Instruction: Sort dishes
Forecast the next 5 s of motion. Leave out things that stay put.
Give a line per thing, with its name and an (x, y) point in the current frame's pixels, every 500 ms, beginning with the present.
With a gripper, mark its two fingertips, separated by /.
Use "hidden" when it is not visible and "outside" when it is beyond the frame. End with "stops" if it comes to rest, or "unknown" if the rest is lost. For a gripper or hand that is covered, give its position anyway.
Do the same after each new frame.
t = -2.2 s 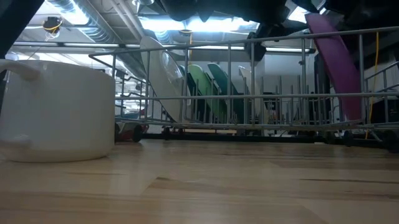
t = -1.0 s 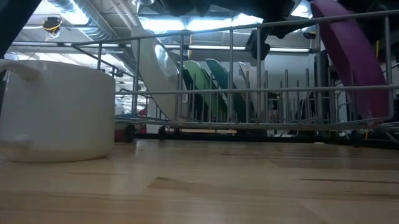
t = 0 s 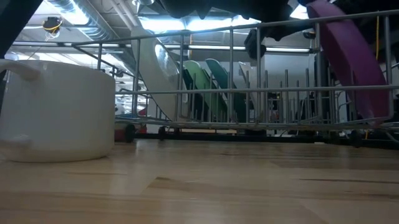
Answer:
robot's left gripper: (315, 22)/(324, 11) (313, 6)/outside outside (288, 1)/outside (285, 17)/outside (299, 20)/outside (306, 13)/(307, 12) (306, 11)/(306, 11) (305, 11)/(305, 11) (299, 12)/(299, 12) (289, 23)/(289, 23)
robot's right gripper: outside outside/(336, 8) outside/(347, 10) outside/(347, 13) outside/(347, 13) outside/(348, 14) outside/(349, 15) outside/(345, 18) (338, 23)/(329, 37) (328, 39)/(322, 50) (326, 41)/(320, 52)

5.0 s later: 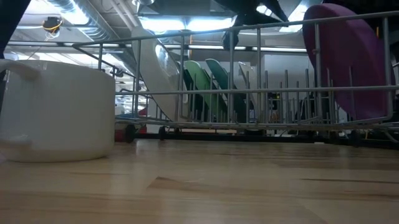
purple plate: (346, 62) (340, 63) (343, 68) (341, 73) stops
robot's left gripper: (289, 23)/(289, 23) (303, 4)/(303, 3) (304, 3)/(304, 3) outside outside (108, 34)/(108, 34) (80, 64)/(80, 64) (52, 82)/(47, 87) (47, 81)/(45, 86) (55, 94)/(53, 96) (71, 104)/(70, 109)
robot's right gripper: (326, 41)/(320, 52) (316, 51)/(313, 59) (332, 66)/(329, 73) (352, 61)/(349, 67) (361, 44)/(357, 52) (361, 41)/(357, 49) (361, 41)/(356, 49) (357, 43)/(354, 51) stops

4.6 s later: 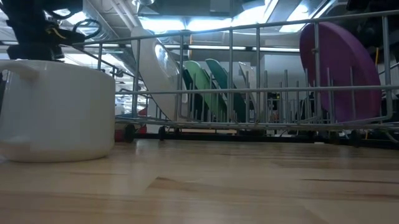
robot's left gripper: (59, 95)/(57, 97) (71, 106)/(71, 111) (73, 108)/(74, 113) (72, 107)/(77, 111) (75, 105)/(76, 110) (65, 118)/(65, 125) (77, 111)/(78, 117) (80, 108)/(81, 114) (81, 111)/(82, 117) (80, 116)/(81, 122) (80, 119)/(81, 122)
robot's right gripper: (357, 43)/(354, 51) (354, 45)/(352, 52) (352, 47)/(351, 53) (353, 47)/(351, 53) (353, 48)/(351, 53) (353, 48)/(351, 54) (350, 45)/(348, 51) stops

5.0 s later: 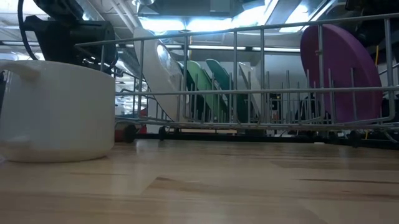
blue dish: (118, 121) (111, 112) (116, 108) stops
robot's left gripper: (80, 119)/(81, 122) (88, 117)/(88, 117) (84, 119)/(84, 119) (82, 119)/(82, 119) (50, 127)/(52, 128) (65, 128)/(69, 128) (65, 138)/(71, 141) (59, 130)/(64, 134) (64, 126)/(69, 131) (77, 120)/(83, 124) (83, 119)/(90, 124)
robot's right gripper: (350, 48)/(348, 53) (350, 48)/(348, 53) (349, 48)/(348, 53) (349, 48)/(348, 53) (349, 48)/(348, 53) (352, 60)/(350, 64) (351, 67)/(349, 71) (348, 65)/(347, 69) stops

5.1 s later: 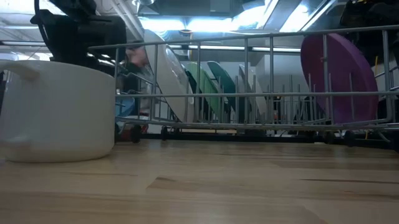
robot's left gripper: (85, 119)/(91, 124) (74, 127)/(80, 131) (74, 127)/(79, 131) (73, 130)/(74, 131) (70, 131)/(70, 131) (80, 125)/(82, 126) (67, 99)/(70, 102) (88, 94)/(91, 96) (93, 100)/(97, 100) (86, 106)/(89, 106) (79, 117)/(82, 116)

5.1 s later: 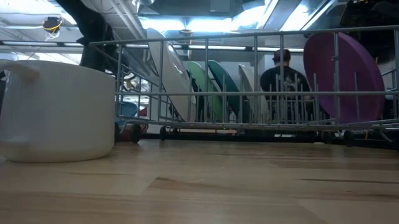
orange plate: hidden hidden hidden hidden (96, 117) (98, 103) (94, 93) (93, 87) (103, 79) (110, 75) (118, 71)
robot's left gripper: (78, 117)/(81, 116) (72, 120)/(73, 119) (67, 124)/(67, 123) (64, 117)/(64, 117) (72, 94)/(72, 94) (82, 75)/(82, 75) (83, 67)/(83, 67) (82, 58)/(82, 58) (90, 52)/(90, 52) (105, 47)/(105, 47) (109, 45)/(109, 45)
robot's right gripper: (349, 65)/(348, 69) (349, 65)/(348, 69) (349, 65)/(348, 69) (349, 65)/(348, 69) (347, 64)/(346, 68) (340, 59)/(339, 64) (332, 52)/(331, 57) (295, 19)/(295, 26) outside/(238, 7) (179, 7)/(183, 13) (158, 14)/(161, 19)

